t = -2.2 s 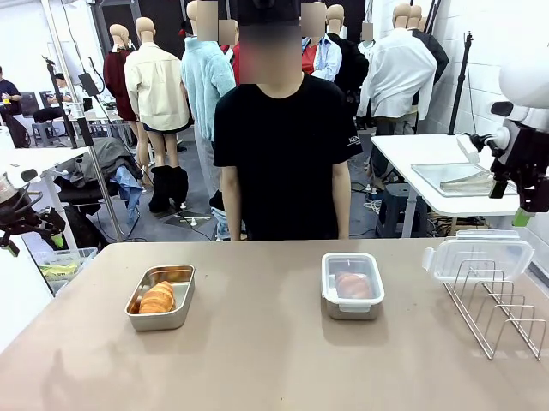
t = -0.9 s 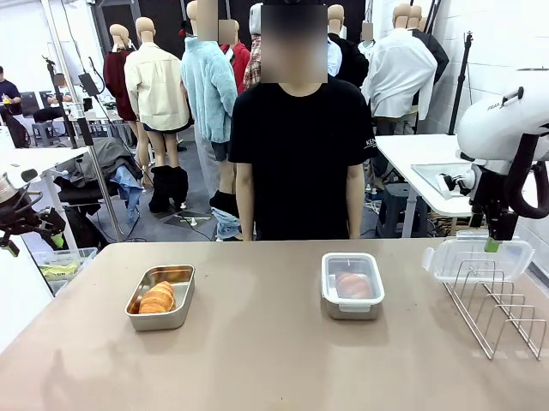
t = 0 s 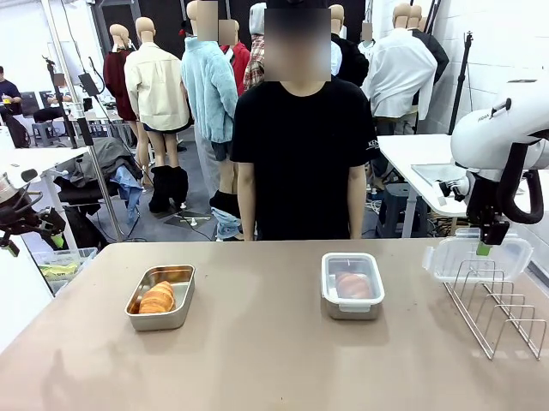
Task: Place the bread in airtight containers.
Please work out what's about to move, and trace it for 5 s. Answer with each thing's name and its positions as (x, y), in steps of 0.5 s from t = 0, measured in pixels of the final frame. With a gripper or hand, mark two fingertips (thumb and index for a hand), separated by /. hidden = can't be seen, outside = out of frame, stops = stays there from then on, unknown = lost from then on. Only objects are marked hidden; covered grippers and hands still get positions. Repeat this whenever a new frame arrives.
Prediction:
clear plastic lid: (479, 259) (477, 254) (476, 253) (476, 253) (486, 231) (480, 188) (449, 168) (411, 166) (373, 164) (357, 162) (357, 161)
hand on the right: outside outside outside outside outside outside outside outside (353, 187)/(377, 203) (356, 172)/(389, 191) (363, 170)/(375, 168)
robot's right gripper: (471, 238)/(480, 254) (474, 246)/(476, 249) (474, 247)/(475, 249) (473, 247)/(474, 249) (482, 229)/(483, 231) (493, 178)/(495, 179) (422, 135)/(422, 135) (369, 128)/(368, 127) (362, 158)/(361, 157) stops

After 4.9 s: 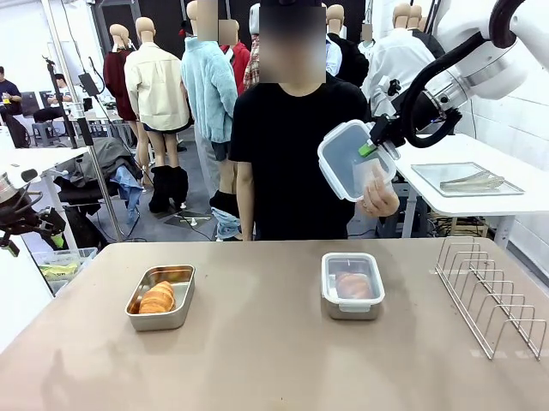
clear plastic lid: (357, 161) (356, 160) (354, 159) (343, 166) (327, 179) (312, 191) (305, 195) (317, 194) (313, 197) (269, 202) (223, 216)
hand on the right: (363, 170)/(375, 167) (362, 169)/(375, 170) (360, 169)/(373, 175) (350, 174)/(364, 182) (335, 182)/(349, 191) (320, 190)/(334, 200) (314, 192)/(329, 202) (326, 191)/(340, 201) (328, 192)/(335, 204) (299, 189)/(288, 207) (263, 199)/(243, 221)
robot's right gripper: (361, 155)/(360, 154) (361, 155)/(360, 154) (363, 156)/(359, 152) (389, 154)/(377, 145) (422, 154)/(407, 148) (435, 164)/(421, 162) (476, 191)/(473, 198) (493, 206)/(491, 216) (495, 214)/(488, 225) stops

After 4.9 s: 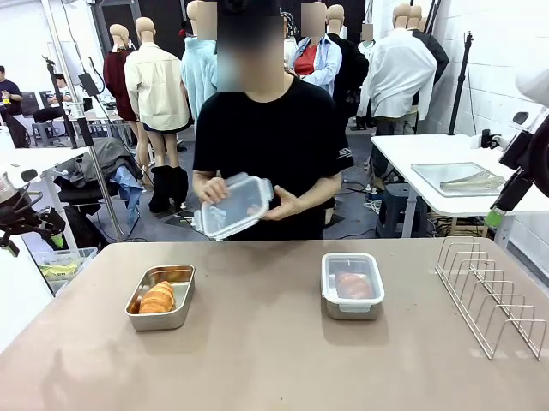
clear plastic lid: (233, 206) (183, 253) (161, 282) (165, 284) (171, 280) stops
stainless steel container: (160, 298) (160, 298) (160, 298) (165, 294) (170, 290) stops
golden croissant: (157, 299) (157, 299) (157, 299) (162, 295) (168, 291) stops
hand on the left: (221, 186)/(228, 194) (166, 244)/(155, 251) (142, 276)/(125, 283) (150, 278)/(130, 288) (157, 275)/(141, 290) (155, 281)/(144, 297) (165, 293)/(150, 306) (176, 300)/(167, 313) (193, 286)/(184, 297) (229, 247)/(223, 255) outside
hand on the right: (276, 187)/(250, 210) (211, 246)/(212, 264) (182, 279)/(195, 295) (186, 282)/(199, 300) (186, 281)/(194, 300) (176, 283)/(178, 297) (176, 273)/(174, 282) (179, 259)/(174, 269) (215, 253)/(211, 261) (297, 242)/(302, 247) outside

